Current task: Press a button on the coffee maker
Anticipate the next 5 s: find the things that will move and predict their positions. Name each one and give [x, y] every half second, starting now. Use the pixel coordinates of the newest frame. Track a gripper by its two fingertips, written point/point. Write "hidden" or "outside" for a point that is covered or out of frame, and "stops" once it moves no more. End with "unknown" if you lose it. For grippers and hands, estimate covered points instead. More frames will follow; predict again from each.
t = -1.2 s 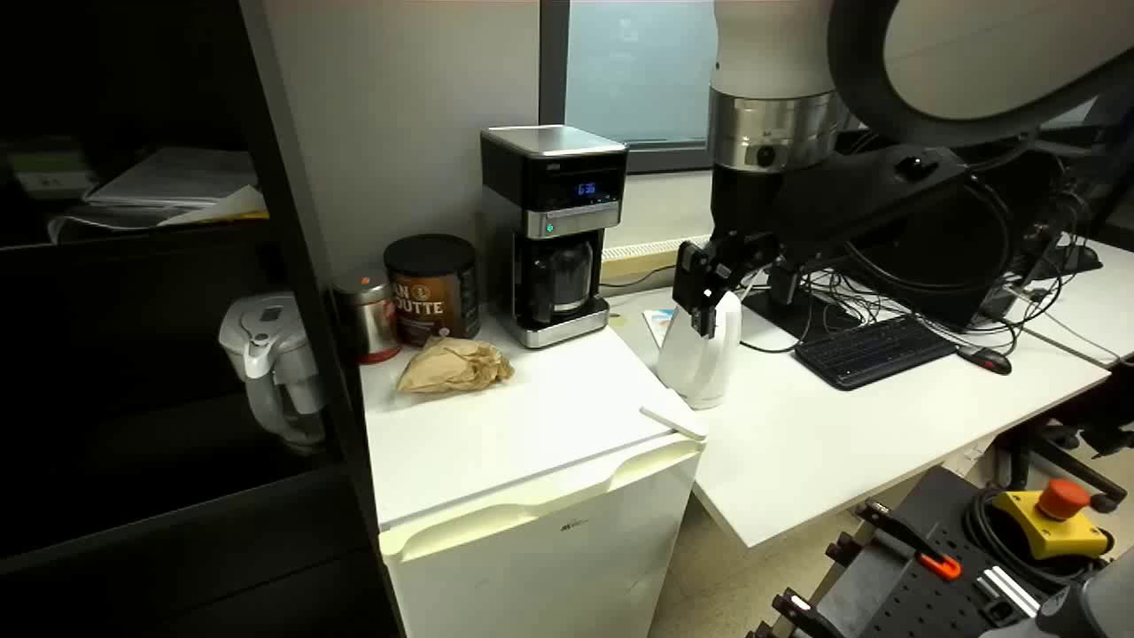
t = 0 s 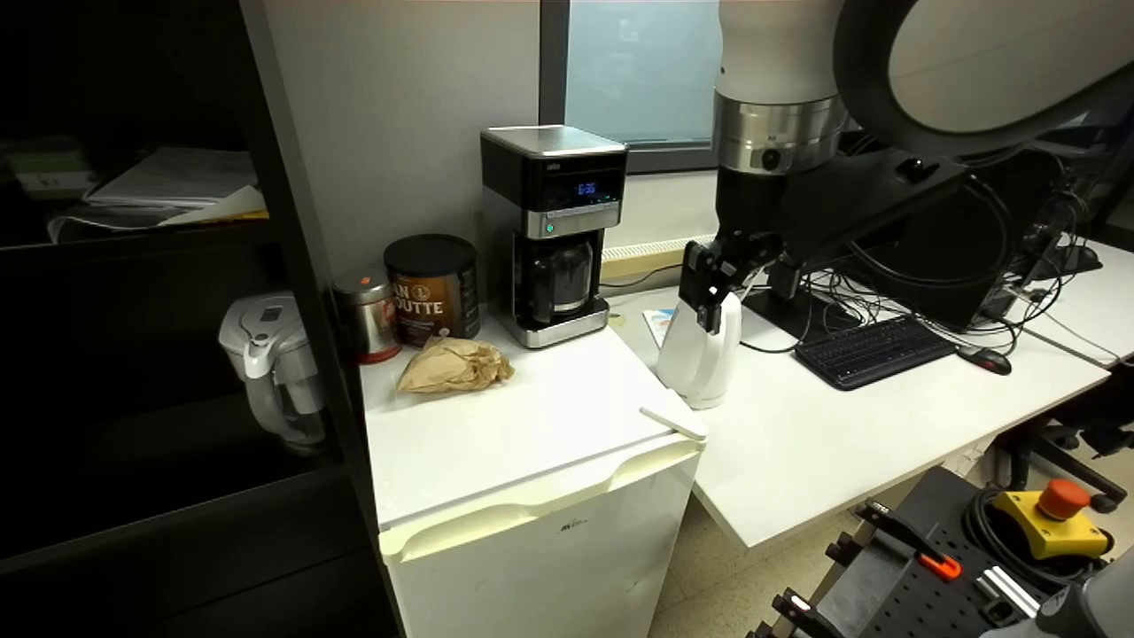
gripper: [779, 292]/[711, 325] [758, 275]/[701, 314] [722, 266]/[689, 298] [684, 249]/[677, 257] [648, 239]/[648, 240] [628, 224]/[627, 225] [621, 215]/[621, 216] [622, 210]/[621, 211] [618, 212]/[617, 212] stops

